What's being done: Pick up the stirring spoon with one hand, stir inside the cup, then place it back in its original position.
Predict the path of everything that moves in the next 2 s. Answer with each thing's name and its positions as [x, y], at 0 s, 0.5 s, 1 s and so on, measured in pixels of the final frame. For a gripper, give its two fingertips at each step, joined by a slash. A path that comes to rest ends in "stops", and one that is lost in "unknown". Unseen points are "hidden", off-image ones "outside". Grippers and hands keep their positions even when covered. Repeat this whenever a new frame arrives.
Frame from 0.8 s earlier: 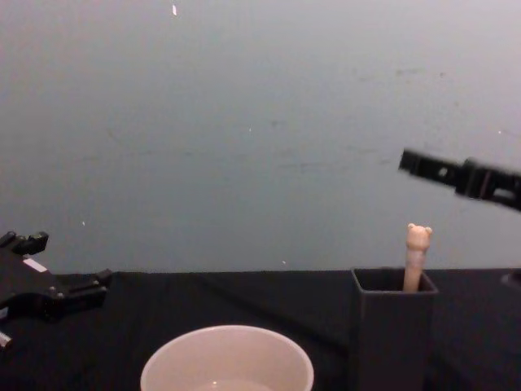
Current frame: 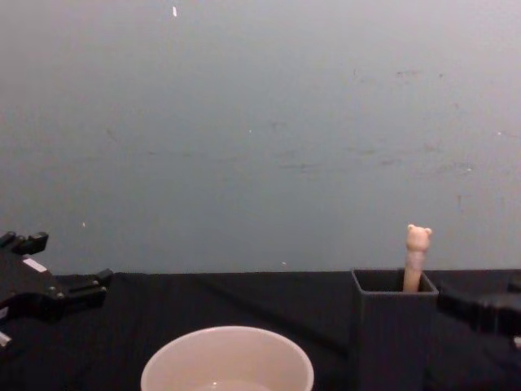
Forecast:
robot's right gripper: [445, 288]/[515, 284] [445, 307]/[515, 303] stops

